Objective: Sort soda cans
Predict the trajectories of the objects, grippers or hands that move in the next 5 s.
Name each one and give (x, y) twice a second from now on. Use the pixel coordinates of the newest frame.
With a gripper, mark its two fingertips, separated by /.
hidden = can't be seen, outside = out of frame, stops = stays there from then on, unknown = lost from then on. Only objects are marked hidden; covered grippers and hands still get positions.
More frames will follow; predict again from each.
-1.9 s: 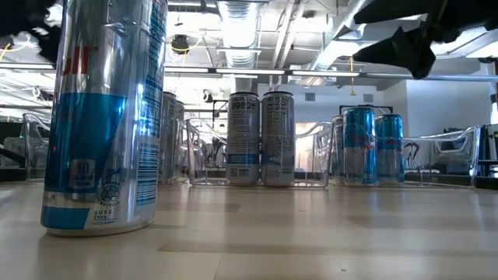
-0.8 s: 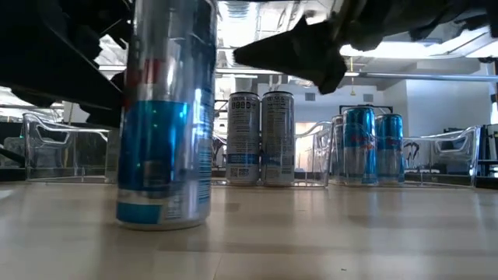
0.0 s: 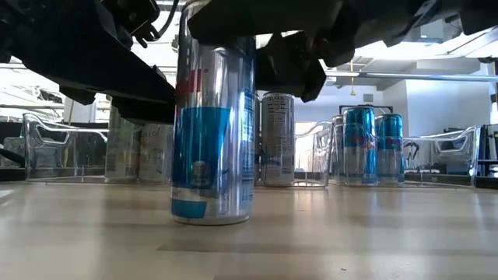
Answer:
blue and silver Red Bull can: (215, 112) (233, 78) (387, 8) (404, 57) (407, 90) (404, 114) (400, 132) (400, 146) (397, 147) stops
robot's left gripper: (200, 115)/(179, 90) (186, 116)/(157, 100) (173, 105)/(147, 89) (173, 107)/(147, 92) (171, 108)/(145, 95) (175, 110)/(153, 97) (173, 110)/(149, 98) (173, 110)/(149, 99) (172, 104)/(150, 94) (158, 11)/outside outside
robot's right gripper: (198, 29)/(217, 79) (220, 9)/(231, 42) outside (390, 25)/(401, 34) (399, 72)/(411, 79) (386, 84)/(400, 88) (386, 111)/(400, 117) (379, 116)/(396, 122) (375, 103)/(398, 109) (375, 18)/(388, 35) outside

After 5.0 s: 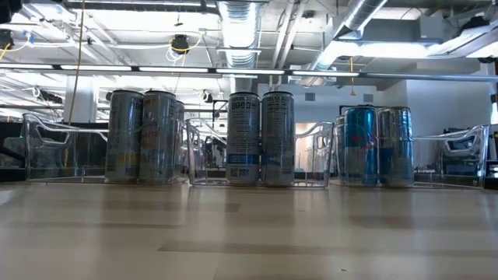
robot's left gripper: outside outside outside (141, 17)/(141, 17) (138, 58)/(138, 58) (128, 72)/(128, 72) stops
robot's right gripper: outside outside outside outside (386, 39)/(386, 39) (393, 51)/(393, 51) (397, 52)/(396, 53) (398, 55)/(395, 58) stops

